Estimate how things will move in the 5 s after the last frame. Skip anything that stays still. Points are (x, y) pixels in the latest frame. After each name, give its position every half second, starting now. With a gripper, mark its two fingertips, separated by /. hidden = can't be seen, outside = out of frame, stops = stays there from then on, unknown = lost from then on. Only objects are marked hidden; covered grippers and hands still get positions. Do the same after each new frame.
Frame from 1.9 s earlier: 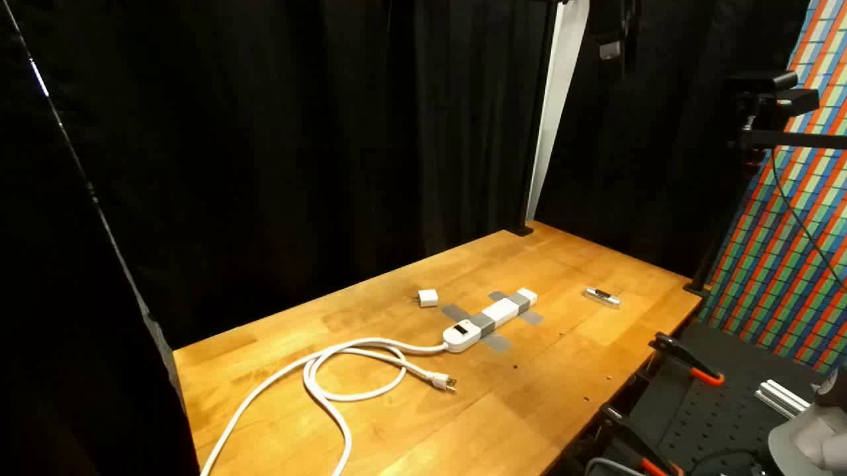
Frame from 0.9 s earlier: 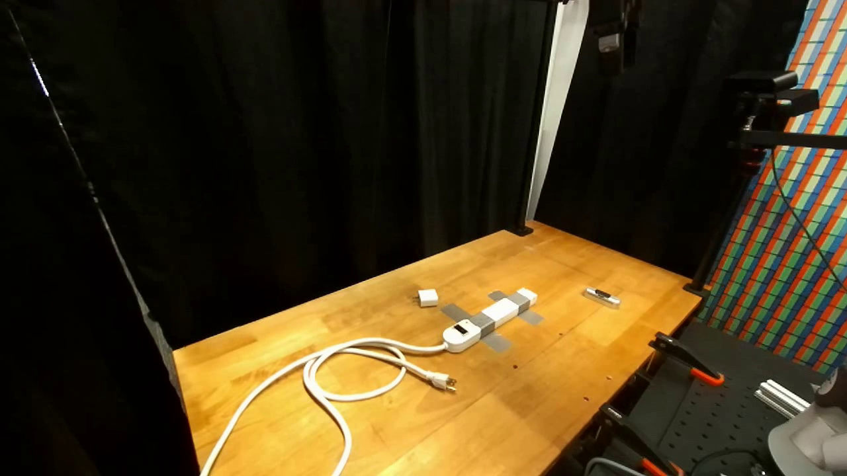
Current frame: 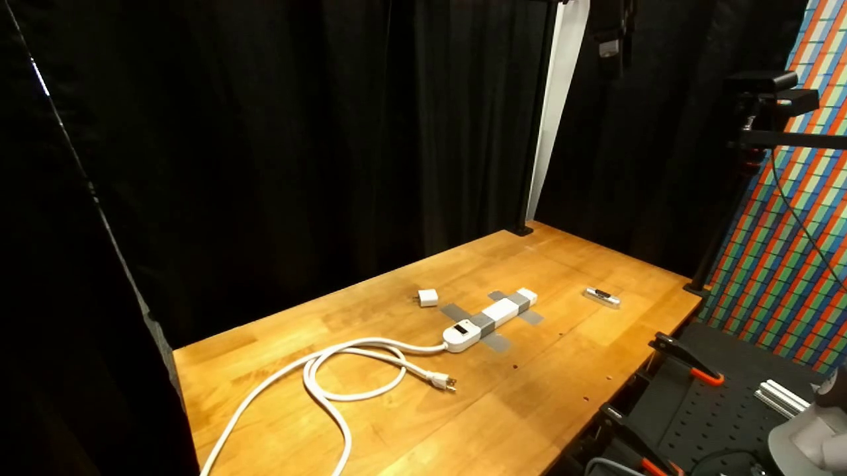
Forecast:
gripper: (621, 68)/(611, 79) (549, 77)/(549, 92) (485, 129)/(492, 138) (451, 188)/(465, 189) (456, 211)/(470, 207) (439, 208)/(450, 212) (423, 224)/(429, 238) (408, 245)/(419, 263) (410, 264)/(425, 278) (407, 271)/(416, 284) (410, 281)/(413, 296)

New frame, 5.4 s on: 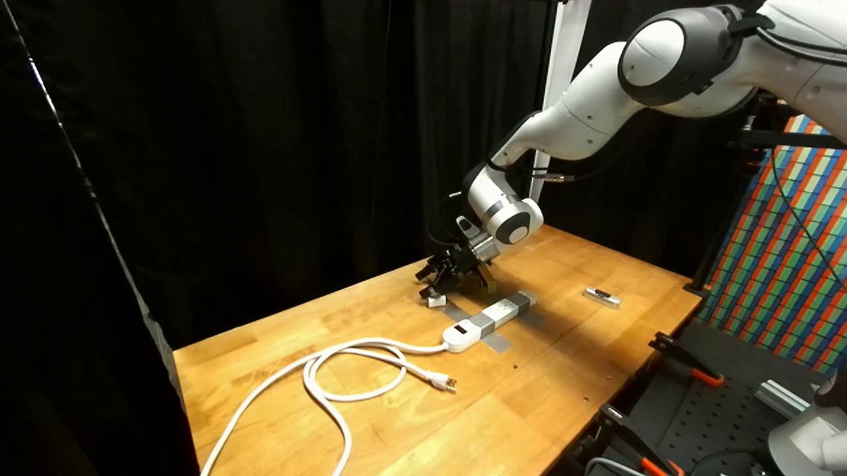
gripper: (417, 280)/(422, 297) (430, 277)/(437, 299) (442, 282)/(454, 305) (464, 273)/(485, 291) (467, 252)/(497, 261) (453, 249)/(486, 257) (434, 261)/(466, 270) (428, 271)/(457, 279) (432, 286)/(461, 292) (431, 292)/(458, 298) (427, 291)/(441, 296)

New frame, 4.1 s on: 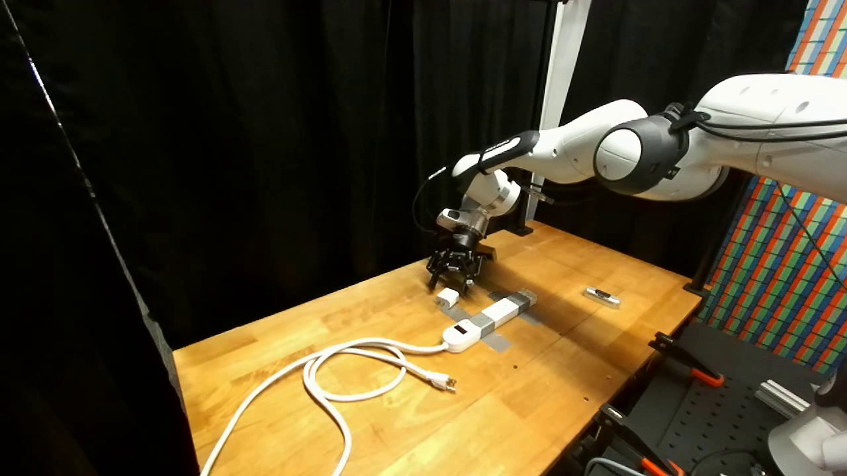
white charger plug: (447, 297) (440, 296) (433, 295) (427, 294) (427, 296) (428, 294) (430, 287) (433, 282) (446, 279) (464, 282) (478, 276)
gripper: (435, 290)/(464, 295) (428, 291)/(450, 298) (427, 291)/(442, 297) (424, 287)/(451, 297) (426, 293)/(440, 298) (427, 295)/(441, 300) (431, 285)/(442, 289) (435, 282)/(443, 287) (450, 278)/(456, 285) (468, 280)/(475, 289) (481, 272)/(487, 284)

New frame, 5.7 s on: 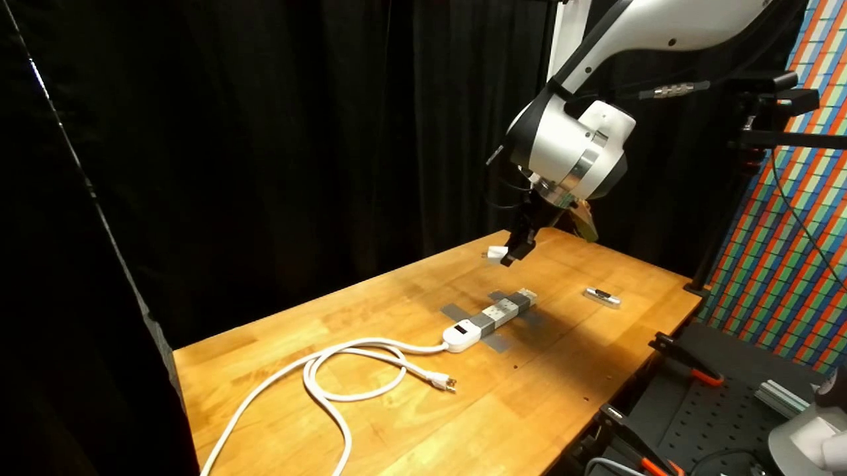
white charger plug: (498, 254) (511, 263) (544, 289) (582, 294) (579, 265) (568, 227) (569, 226) (567, 223) (570, 217) (542, 225) (536, 245)
gripper: (504, 253)/(504, 264) (508, 254)/(507, 264) (555, 286)/(552, 298) (601, 294)/(599, 308) (587, 256)/(592, 270) (575, 217)/(583, 227) (578, 220)/(585, 230) (575, 213)/(579, 226) (576, 200)/(585, 212) (540, 213)/(553, 221) (533, 233)/(546, 241)

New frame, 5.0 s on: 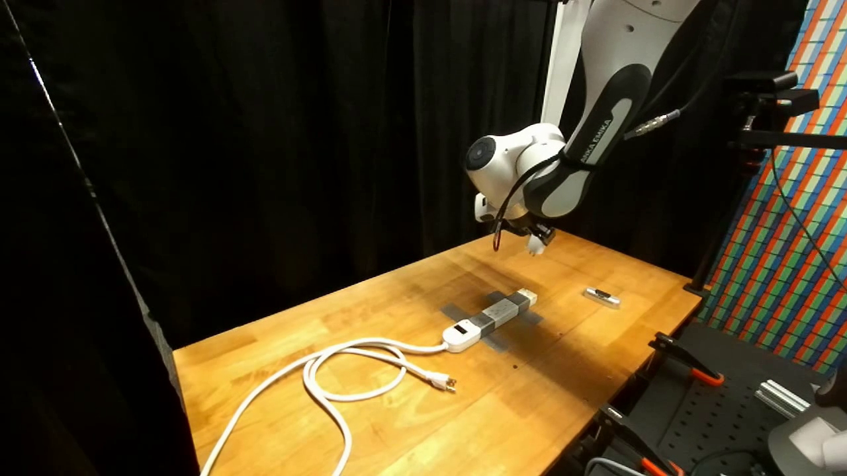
white charger plug: (536, 245) (531, 262) (532, 274) (529, 283) (530, 283) (531, 283) (531, 283) (529, 284) (528, 284) (533, 273) (528, 259)
gripper: (533, 233)/(546, 241) (529, 251)/(542, 259) (529, 263)/(542, 270) (527, 271)/(540, 279) (527, 270)/(540, 278) (528, 269)/(541, 278) (526, 270)/(539, 278) (523, 271)/(536, 280) (522, 271)/(535, 280) (525, 258)/(536, 270) (527, 246)/(537, 259)

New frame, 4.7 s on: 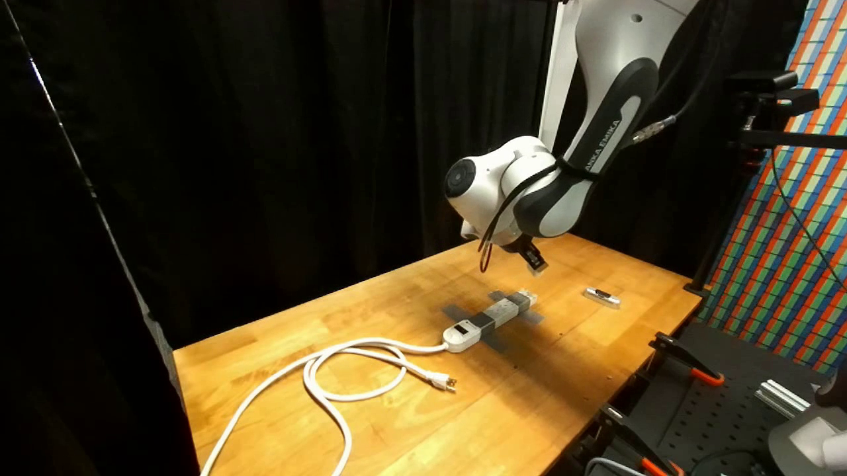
white charger plug: (536, 267) (524, 255) (515, 260) (507, 266) (502, 275) (502, 287) stops
gripper: (531, 253)/(542, 266) (522, 242)/(533, 254) (514, 249)/(526, 259) (502, 250)/(515, 259) (499, 264)/(511, 273) (498, 275)/(511, 283) (499, 280)/(512, 289) stops

